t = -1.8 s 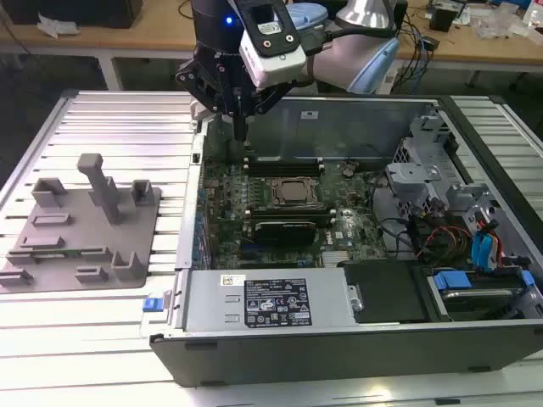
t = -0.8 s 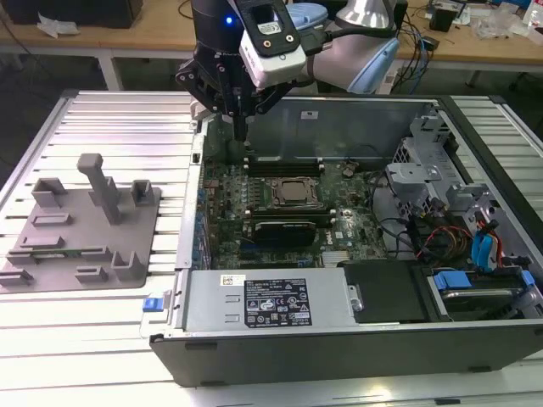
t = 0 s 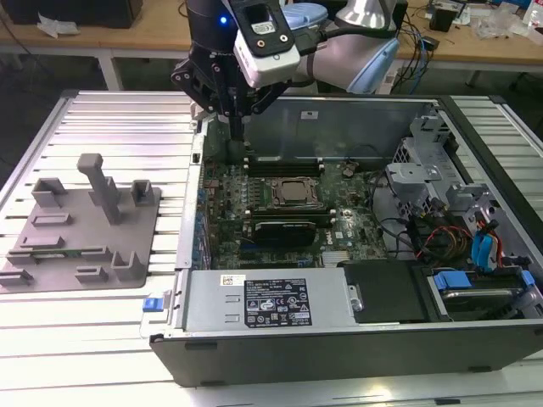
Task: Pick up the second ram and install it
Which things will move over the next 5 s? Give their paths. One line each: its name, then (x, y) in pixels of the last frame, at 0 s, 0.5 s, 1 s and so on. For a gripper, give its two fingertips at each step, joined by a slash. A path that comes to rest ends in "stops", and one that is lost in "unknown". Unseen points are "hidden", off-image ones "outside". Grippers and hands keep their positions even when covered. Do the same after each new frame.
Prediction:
gripper: (235, 152)/(235, 152) (228, 152)/(228, 152) (219, 152)/(219, 152) (211, 152)/(211, 152) (205, 152)/(205, 152) (199, 152)/(199, 152) (192, 152)/(192, 152) (183, 153)/(183, 153) (174, 153)/(174, 153) (166, 153)/(166, 153) (157, 153)/(157, 153)

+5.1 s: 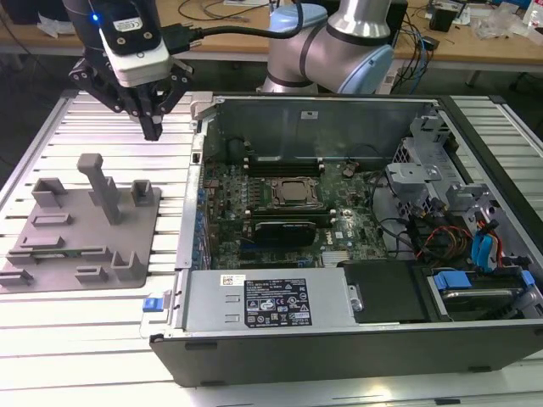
gripper: (156, 153)/(156, 153) (149, 153)/(149, 153) (137, 153)/(137, 153) (126, 154)/(126, 154) (114, 155)/(114, 155) (94, 156)/(94, 156) (82, 157)/(82, 157) (65, 160)/(65, 160) (60, 162)/(60, 162) (59, 162)/(59, 162) (55, 165)/(55, 165)

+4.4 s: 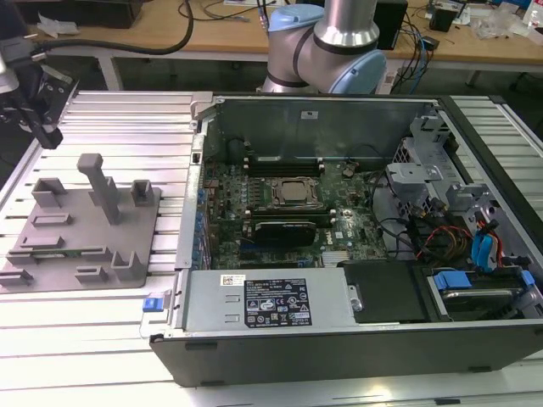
gripper: (59, 162)/(59, 162) (55, 164)/(55, 164) (53, 172)/(53, 172) (50, 176)/(50, 176) (48, 180)/(48, 180) (45, 186)/(45, 186) (43, 191)/(43, 191) (42, 200)/(42, 200) (41, 210)/(41, 210) stops

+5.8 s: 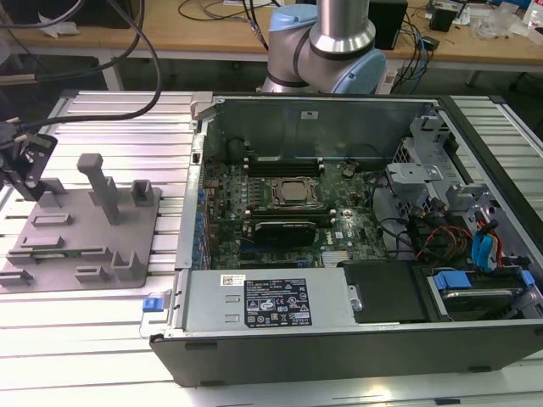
gripper: (41, 212)/(41, 212) (41, 212)/(41, 212) (39, 213)/(39, 213) (38, 213)/(38, 213) (38, 214)/(38, 214) (37, 215)/(37, 215) (37, 216)/(37, 216) (37, 217)/(37, 217) (38, 219)/(38, 219) (39, 222)/(39, 222) (39, 224)/(39, 224)

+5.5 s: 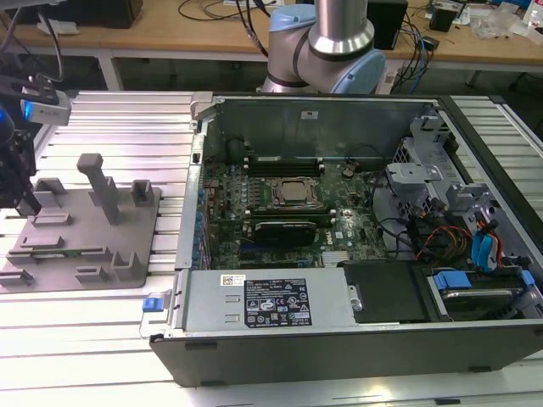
gripper: (38, 227)/(38, 227) (40, 232)/(40, 232) (37, 236)/(37, 236) (36, 240)/(36, 240) (34, 243)/(34, 243) (34, 246)/(34, 246) (35, 249)/(35, 249) (35, 252)/(35, 252) (36, 253)/(36, 253) (39, 253)/(39, 253) (40, 253)/(40, 253)

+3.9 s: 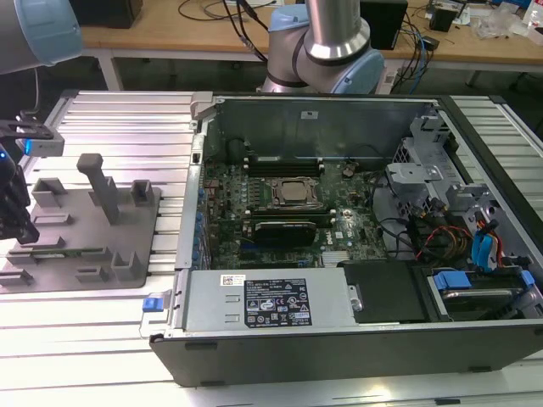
gripper: (35, 253)/(35, 253) (38, 253)/(38, 253) (40, 253)/(40, 253) (42, 255)/(42, 255) (44, 257)/(44, 257) (47, 258)/(47, 258) (48, 254)/(46, 263) (48, 257)/(46, 267) (52, 258)/(49, 268) stops

